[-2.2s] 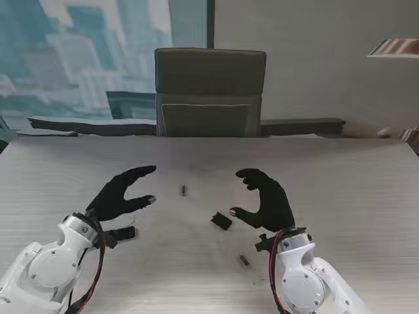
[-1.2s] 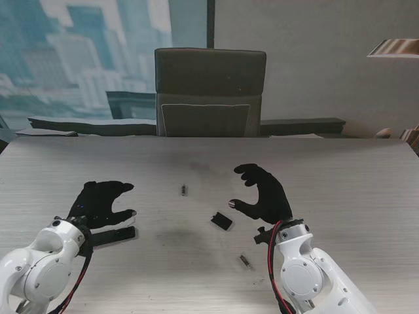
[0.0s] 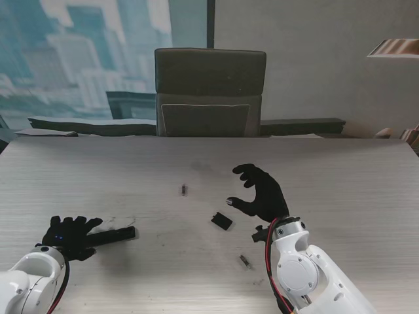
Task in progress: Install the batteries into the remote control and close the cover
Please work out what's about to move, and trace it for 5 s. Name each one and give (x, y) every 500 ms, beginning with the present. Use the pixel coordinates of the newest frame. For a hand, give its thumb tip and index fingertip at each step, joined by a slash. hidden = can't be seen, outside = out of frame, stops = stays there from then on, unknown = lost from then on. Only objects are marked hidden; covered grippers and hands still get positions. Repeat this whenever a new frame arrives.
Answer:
black remote control: (106, 237) (106, 237) (109, 233) (128, 227) (156, 225) (166, 227) (169, 227) stops
left black-gloved robot hand: (94, 251)/(101, 221) (98, 246)/(102, 220) (103, 238)/(104, 218) (121, 233)/(122, 213) (148, 233)/(151, 211) (158, 233)/(163, 211) (160, 232)/(166, 210) (161, 232)/(167, 211) (161, 232)/(166, 214) (163, 232)/(166, 217) (164, 233)/(165, 218)
right black-gloved robot hand: (227, 201)/(233, 171) (227, 200)/(233, 171) (228, 199)/(234, 172) (229, 198)/(235, 173) (229, 197)/(235, 173) (226, 197)/(232, 174) (223, 198)/(228, 176) (220, 201)/(225, 179) (217, 205)/(223, 184) (217, 217)/(223, 194) (228, 241)/(231, 216)

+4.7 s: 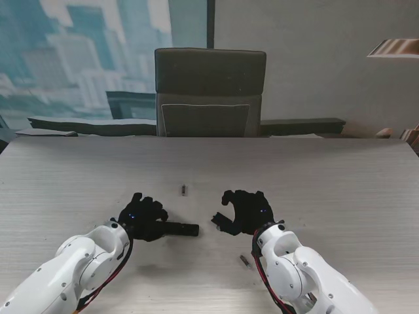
small dark battery: (244, 260) (244, 260) hidden hidden hidden hidden (237, 248) (228, 245) (214, 233) (198, 224) (192, 222)
right black-gloved robot hand: (218, 226)/(224, 203) (236, 253)/(236, 226) (235, 275)/(238, 249) (239, 275)/(242, 254) (242, 268)/(241, 254) (239, 259)/(237, 247) (236, 252)/(233, 242) (229, 249)/(226, 239) (216, 237)/(211, 228) (201, 227)/(196, 219) (195, 225)/(190, 217)

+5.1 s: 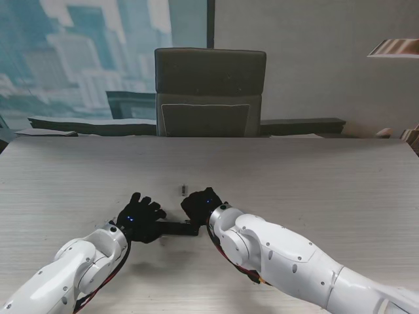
right black-gloved robot hand: (194, 224)/(189, 217) (192, 228)/(188, 219) (192, 228)/(188, 219) (191, 227)/(187, 219) (188, 227)/(185, 218) (184, 223)/(182, 209) (185, 218)/(184, 202) (187, 217)/(187, 203) (185, 217)/(187, 203) (188, 220)/(188, 205) (192, 223)/(192, 207)

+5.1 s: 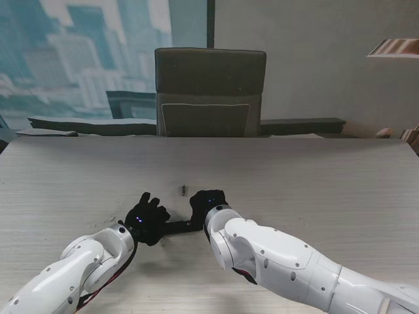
right black-gloved robot hand: (192, 223)/(192, 207) (192, 224)/(193, 210) (192, 224)/(193, 210) (192, 224)/(192, 210) (190, 224)/(191, 209) (188, 223)/(188, 207) (190, 218)/(191, 202) (188, 206)/(189, 190) (186, 197)/(184, 184) (186, 193)/(180, 184) (185, 192)/(181, 182)

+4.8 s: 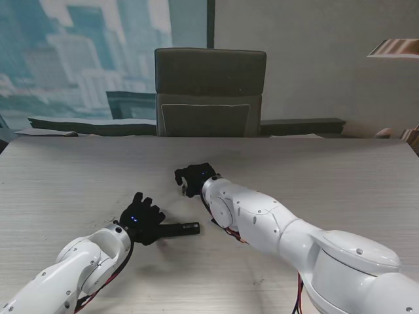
small dark battery: (183, 190) (183, 190) hidden (181, 190) (188, 194) (190, 197) (189, 197) (190, 202) (191, 209) (192, 219) (188, 225)
right black-gloved robot hand: (187, 193)/(179, 183) (182, 190)/(184, 181) (177, 190)/(183, 181) (182, 193)/(180, 186) (190, 196)/(187, 190) (191, 199)/(189, 192) (190, 200)/(187, 193) (190, 205)/(188, 197) (192, 213)/(189, 204) (193, 222)/(189, 213) (190, 227)/(187, 219)

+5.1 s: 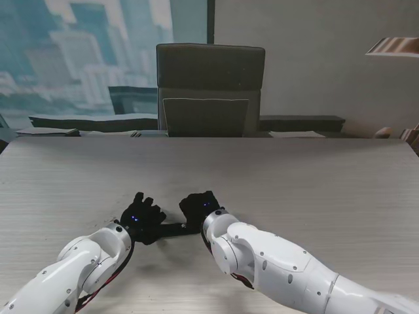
right black-gloved robot hand: (189, 228)/(186, 220) (188, 232)/(185, 223) (186, 229)/(186, 219) (180, 227)/(188, 214) (174, 226)/(189, 215) (176, 226)/(191, 216) (175, 226)/(191, 216) (180, 227)/(191, 216) stops

